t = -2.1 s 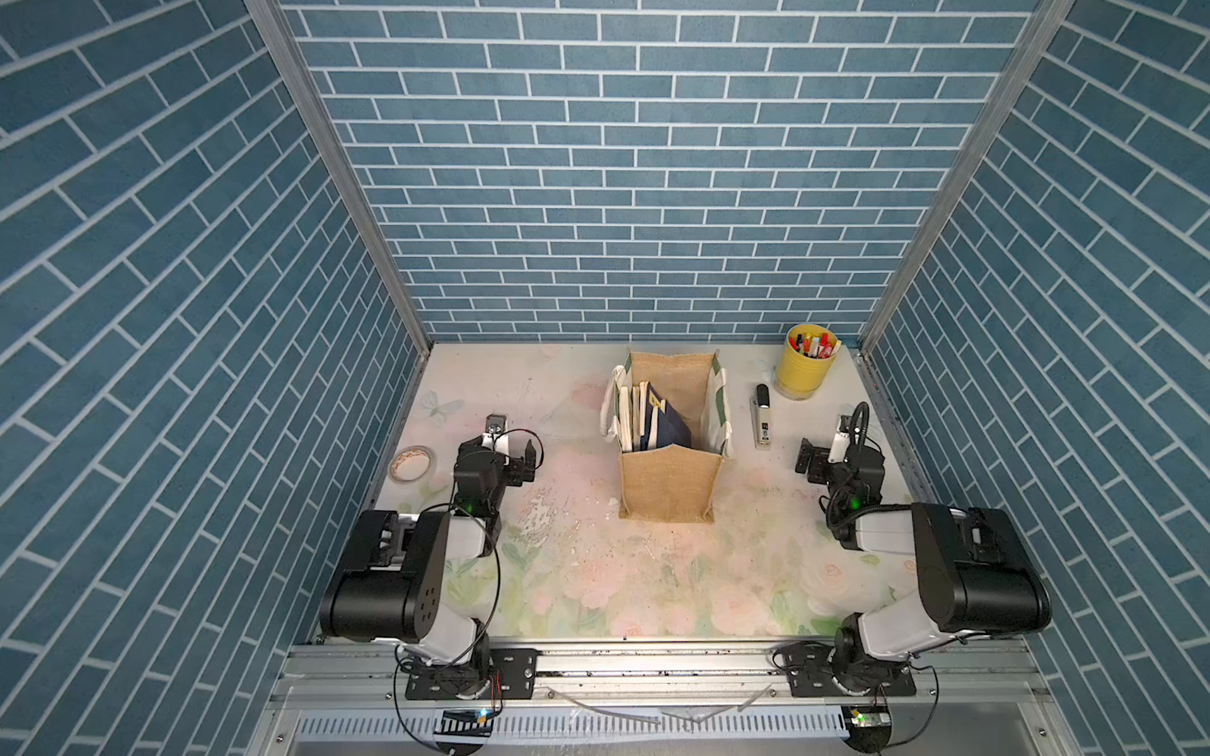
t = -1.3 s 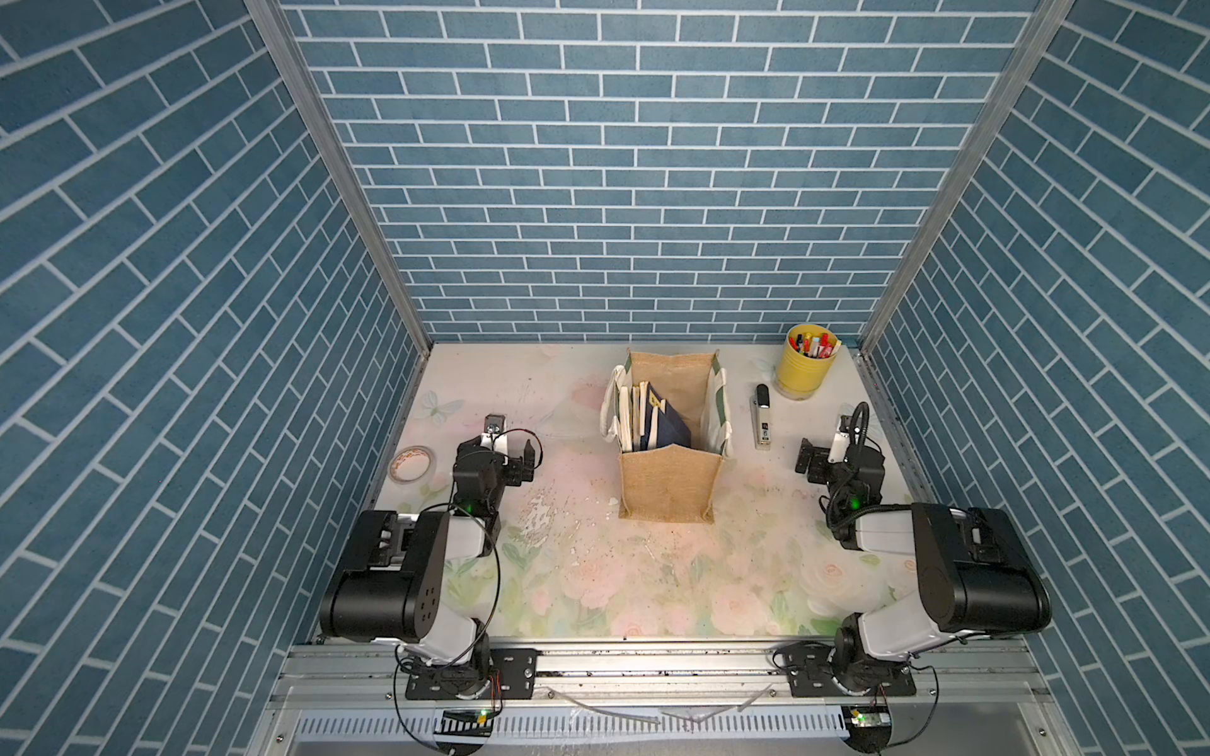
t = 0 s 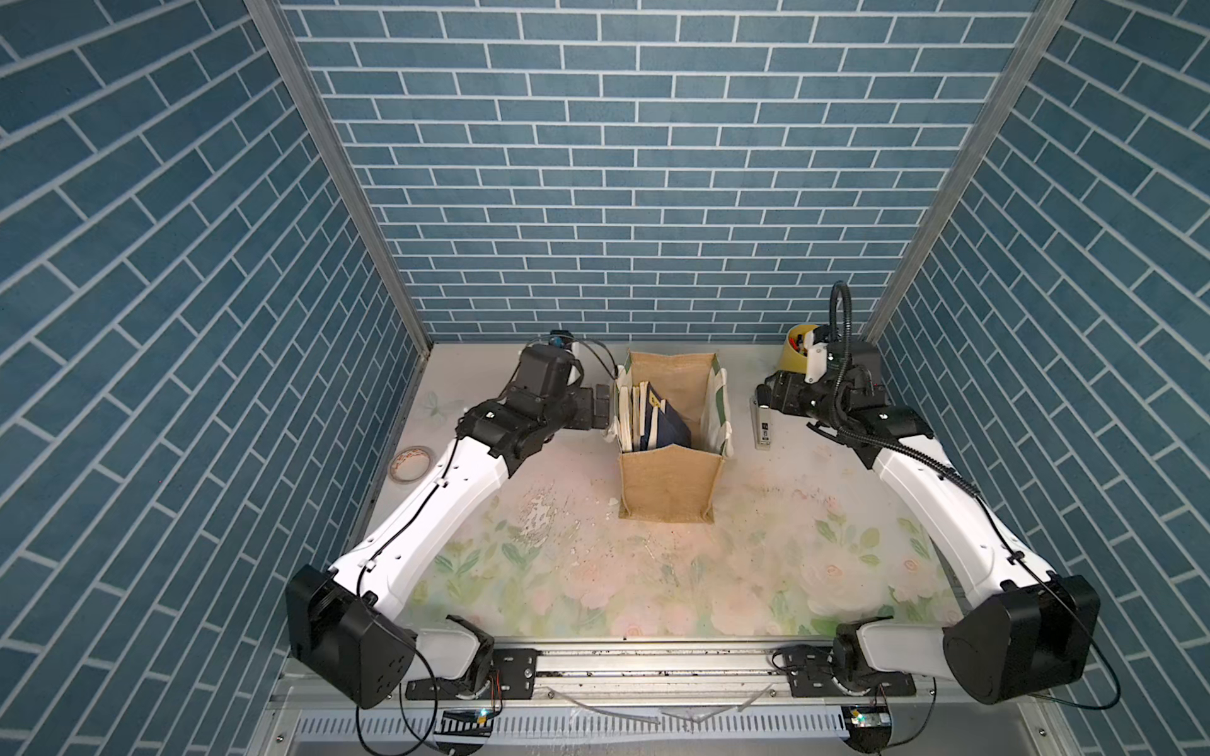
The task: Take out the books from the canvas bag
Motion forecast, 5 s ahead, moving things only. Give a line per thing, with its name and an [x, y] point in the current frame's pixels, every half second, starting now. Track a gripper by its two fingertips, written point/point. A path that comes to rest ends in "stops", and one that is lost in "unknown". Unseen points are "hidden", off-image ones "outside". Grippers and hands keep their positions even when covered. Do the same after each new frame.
left gripper: [613, 397]/[613, 420] [641, 410]/[637, 427] [637, 416]/[630, 430] [632, 422]/[622, 434] [632, 428]/[621, 438] [633, 434]/[623, 442] [634, 428]/[625, 438] [653, 416]/[643, 434] [680, 406]/[671, 430] [684, 396]/[675, 422] [681, 365]/[675, 393]
right gripper: [760, 387]/[764, 403] [715, 382]/[720, 399] [690, 388]/[698, 405] [668, 395]/[679, 411] [660, 402]/[671, 415] [655, 409]/[665, 417] [662, 411]/[667, 417] [677, 409]/[682, 414] [684, 402]/[688, 408] [688, 392]/[692, 398] [694, 366]/[698, 372]

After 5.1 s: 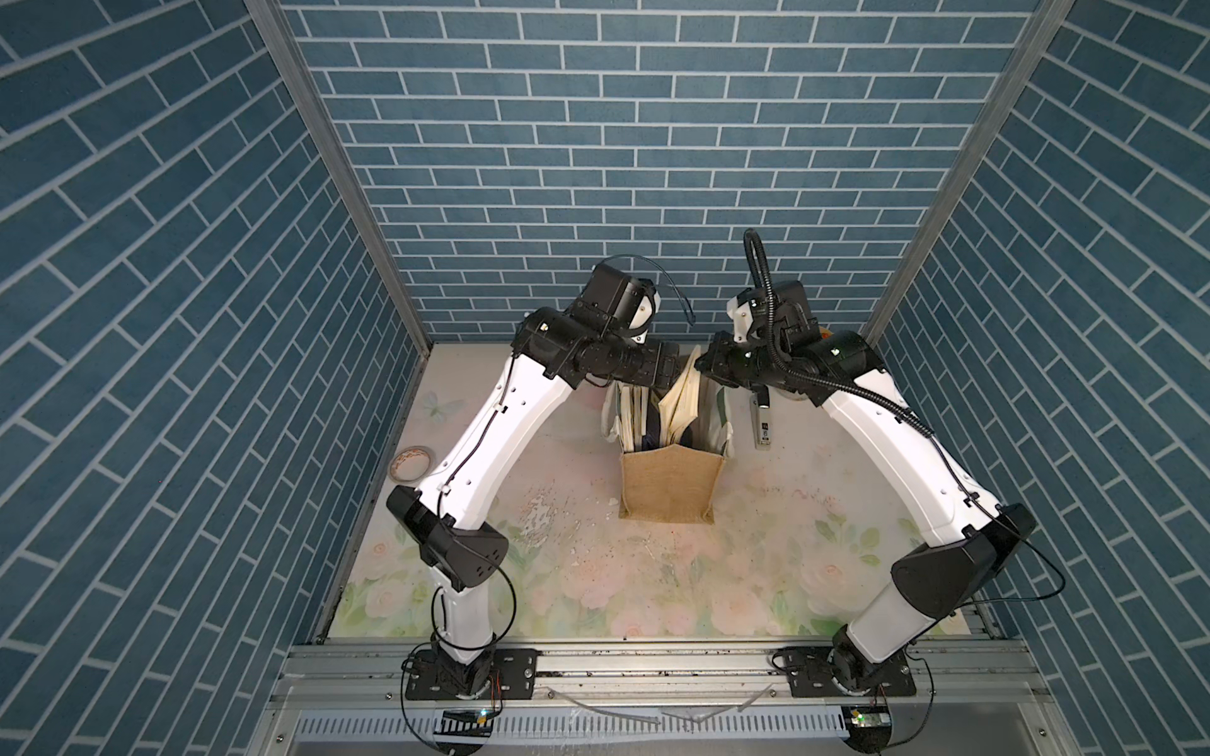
blue book with yellow label: [683, 399] [706, 368] [757, 357] [818, 411] [831, 479] [840, 487] stops
left gripper: [681, 359]/[675, 387] [675, 347]/[669, 377] [670, 344]/[664, 374] [666, 353]/[660, 384] [661, 368]/[656, 398] [653, 380]/[648, 408] [648, 382]/[641, 408] [647, 392]/[636, 414] [641, 411]/[626, 430] [644, 426]/[627, 441] [653, 452]/[641, 466]
right gripper: [696, 361]/[700, 367] [729, 331]/[733, 338] [785, 327]/[789, 334] [839, 378]/[844, 385] [837, 428]/[844, 434] [827, 416]/[843, 430] [776, 382]/[798, 403] [707, 362]/[728, 378] [677, 391]/[700, 403] [675, 404]/[696, 416] [674, 411]/[693, 421]

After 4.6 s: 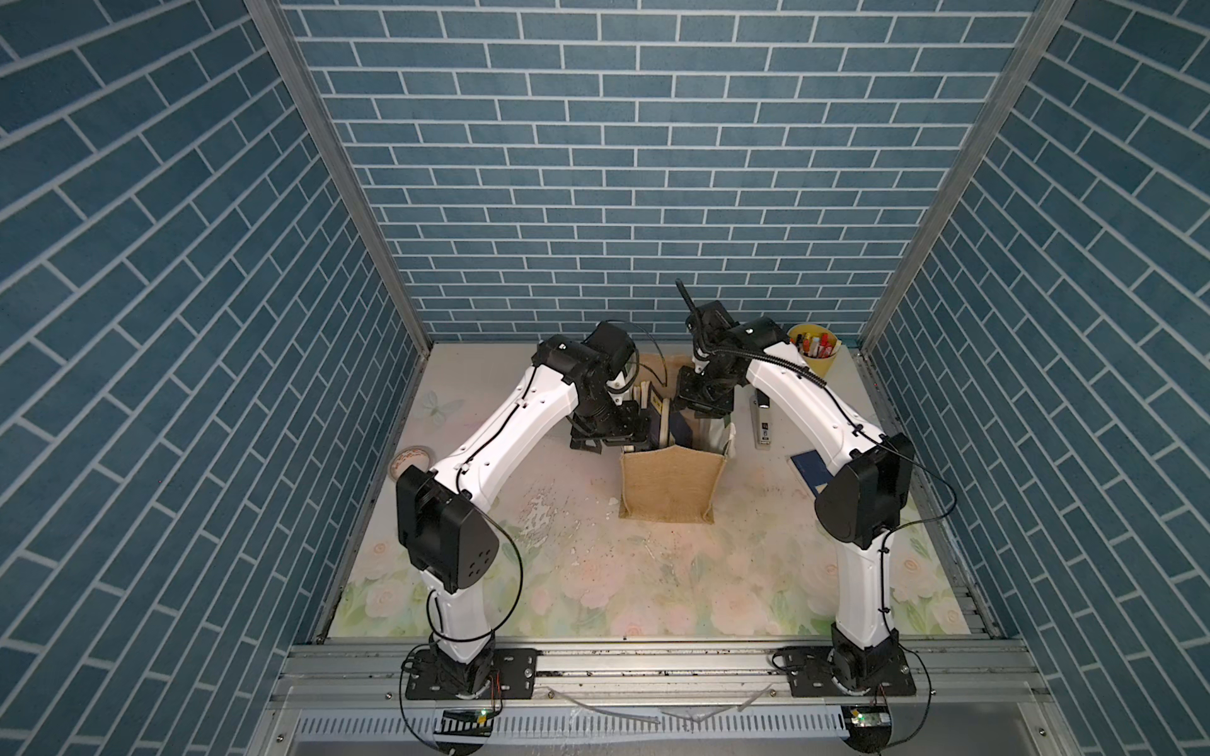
left gripper: [647, 429]/[630, 444] [654, 456]/[643, 469] [656, 464]/[648, 476] stops
right gripper: [675, 404]/[696, 416] [674, 412]/[693, 422] [669, 417]/[688, 426] [665, 421]/[684, 431] stops

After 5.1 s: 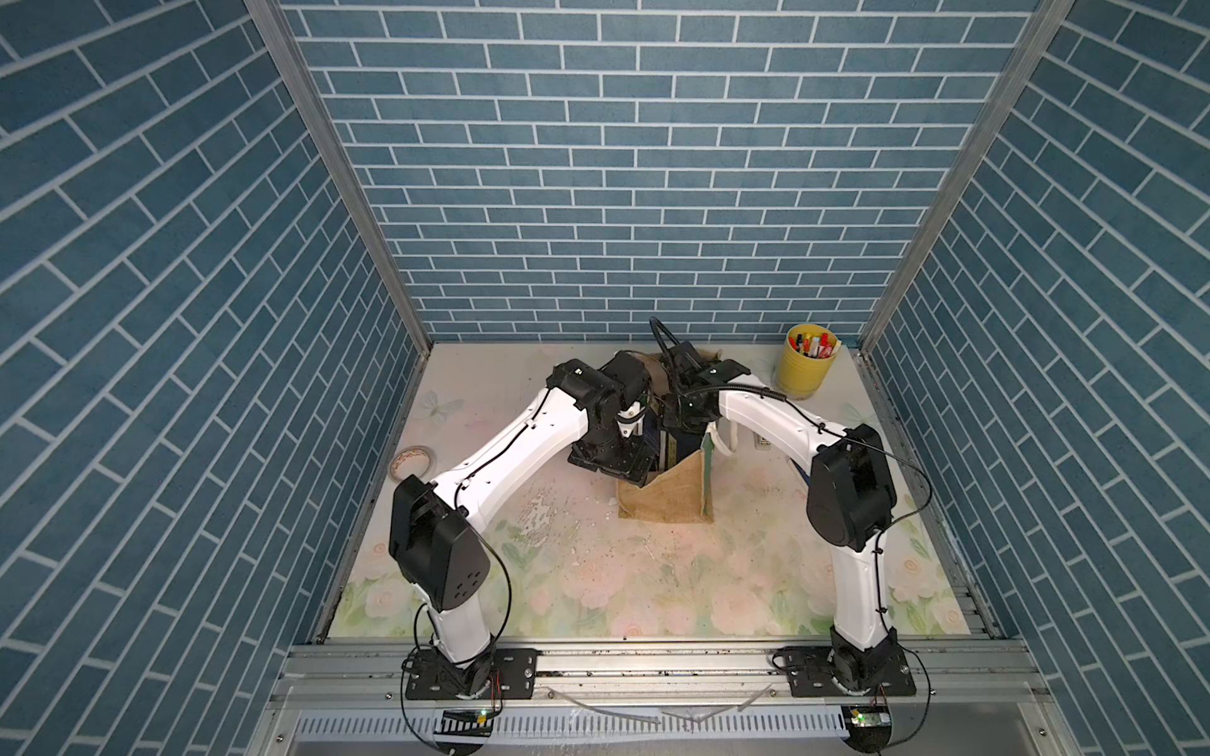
blue book with yellow label: [679, 435] [681, 433] [681, 433] [683, 433] [683, 432] [683, 429] [686, 423] [688, 412] [687, 382] [712, 349] [792, 340]
left gripper: [648, 467]/[641, 478] [649, 465]/[641, 476] [650, 462]/[643, 474] [648, 455]/[641, 466] [649, 450]/[642, 462] [654, 440]/[645, 459] [675, 408]/[664, 433] [665, 391]/[656, 418] [659, 376]/[651, 406] [646, 369]/[639, 401] [633, 378]/[630, 406]
right gripper: [665, 427]/[677, 435] [672, 428]/[679, 435] [675, 429]/[681, 435] [678, 429]/[683, 435] [682, 426]/[687, 432] [686, 412]/[690, 420] [692, 403]/[696, 410] [701, 393]/[705, 401] [699, 365]/[703, 372] [726, 334]/[730, 342] [807, 333]/[811, 340]

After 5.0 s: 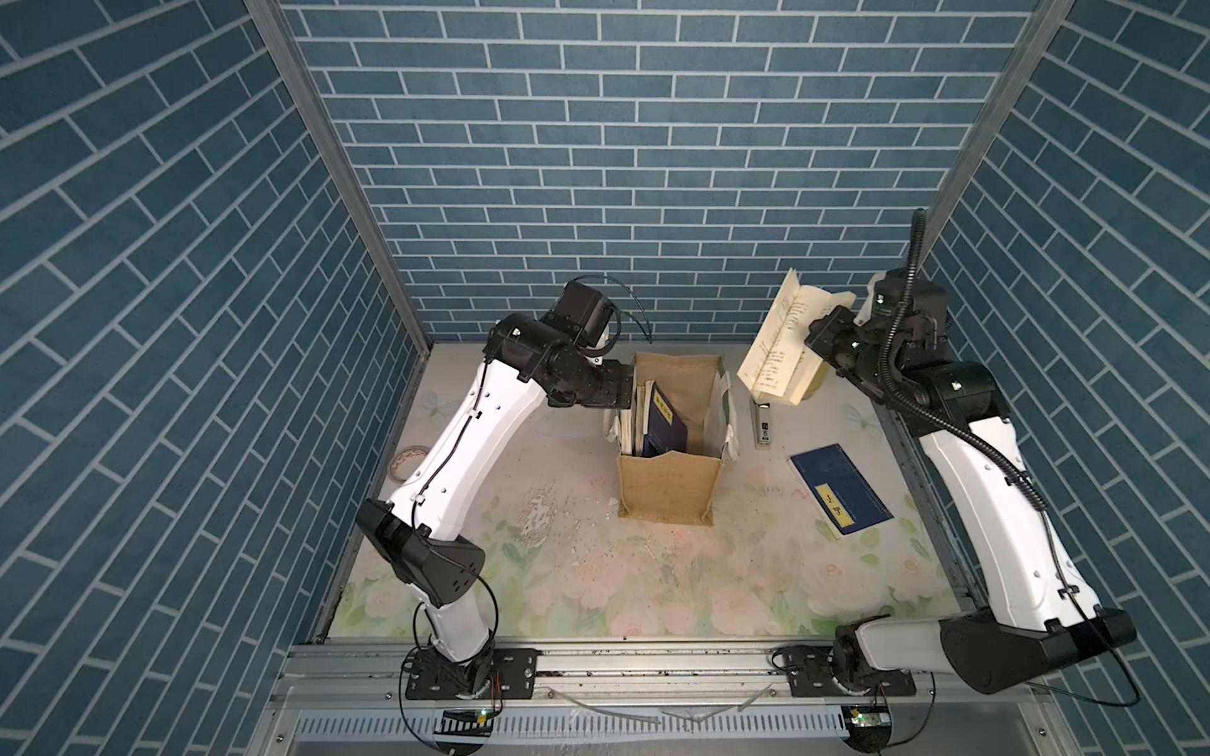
blue book with yellow label: [792, 340] [790, 469] [766, 505] [766, 520] [771, 541] stops
left gripper: [633, 378]/[630, 406] [633, 382]/[630, 410] [631, 384]/[628, 412] [630, 386]/[626, 414] [630, 386]/[626, 414] [634, 386]/[629, 414] [641, 390]/[631, 414] [637, 408]/[622, 426] [631, 423]/[622, 431] stops
right gripper: [807, 333]/[811, 340] [807, 440]/[811, 448] [777, 467]/[783, 471] [764, 480]/[771, 482] [766, 503]/[779, 505] [761, 484]/[782, 492] [742, 397]/[760, 411] [681, 379]/[700, 393] [654, 393]/[673, 406] [650, 397]/[669, 408] [647, 400]/[663, 411]

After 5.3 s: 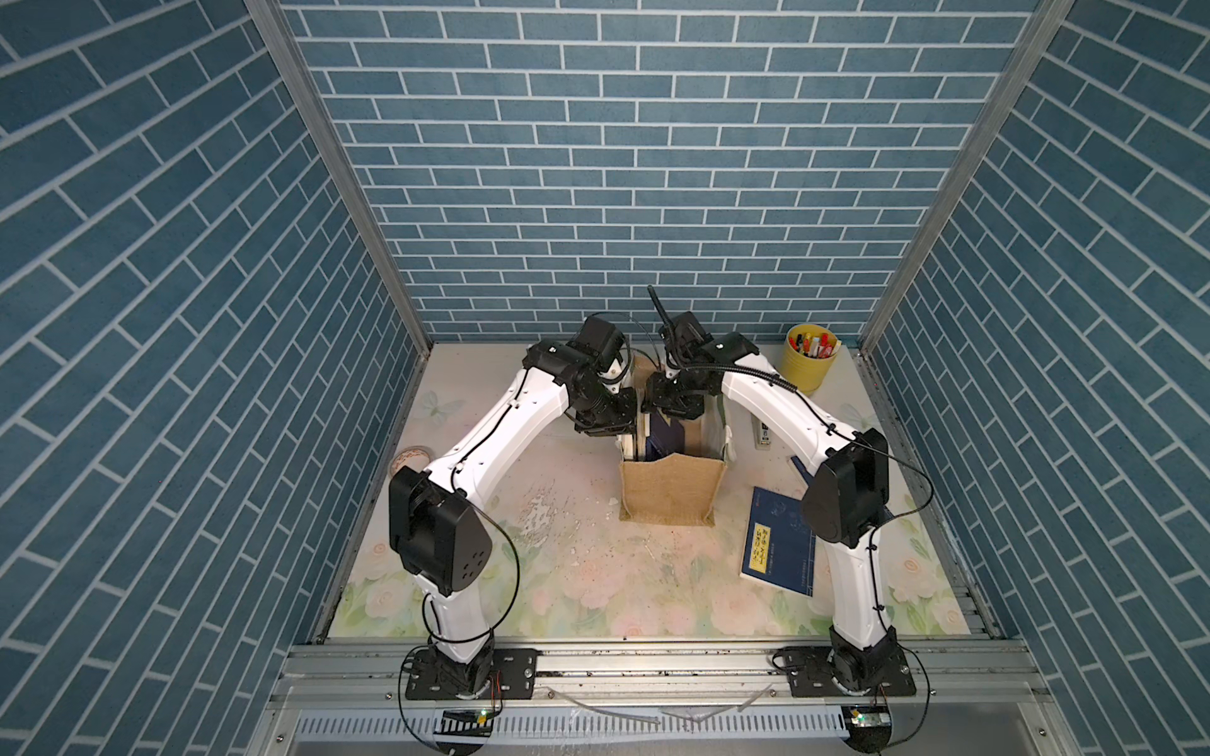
tan canvas bag: [671, 438] [671, 438] [671, 438] [673, 439] [675, 440] [673, 440] [671, 438] [668, 438] [633, 451] [607, 463] [603, 465]
dark navy book: [664, 423] [666, 423] [669, 423] [679, 420] [681, 420] [687, 396] [717, 350] [773, 327] [754, 366] [711, 385] [696, 380]
left gripper: [628, 431]/[622, 437] [628, 431]/[622, 437] [628, 431]/[622, 437] [628, 431]/[622, 437] [628, 431]/[622, 437] [627, 430]/[621, 436] [625, 429]/[619, 435] [618, 428]/[613, 434] [577, 441]/[572, 446] [551, 451]/[546, 456] [548, 452]/[543, 457]
right gripper: [645, 403]/[660, 412] [654, 406]/[665, 414] [665, 410]/[673, 416] [683, 414]/[690, 419] [687, 426]/[692, 431] [700, 405]/[705, 411] [735, 367]/[739, 375] [780, 350]/[784, 357] [767, 376]/[771, 384] [731, 392]/[736, 399] [717, 391]/[722, 397]

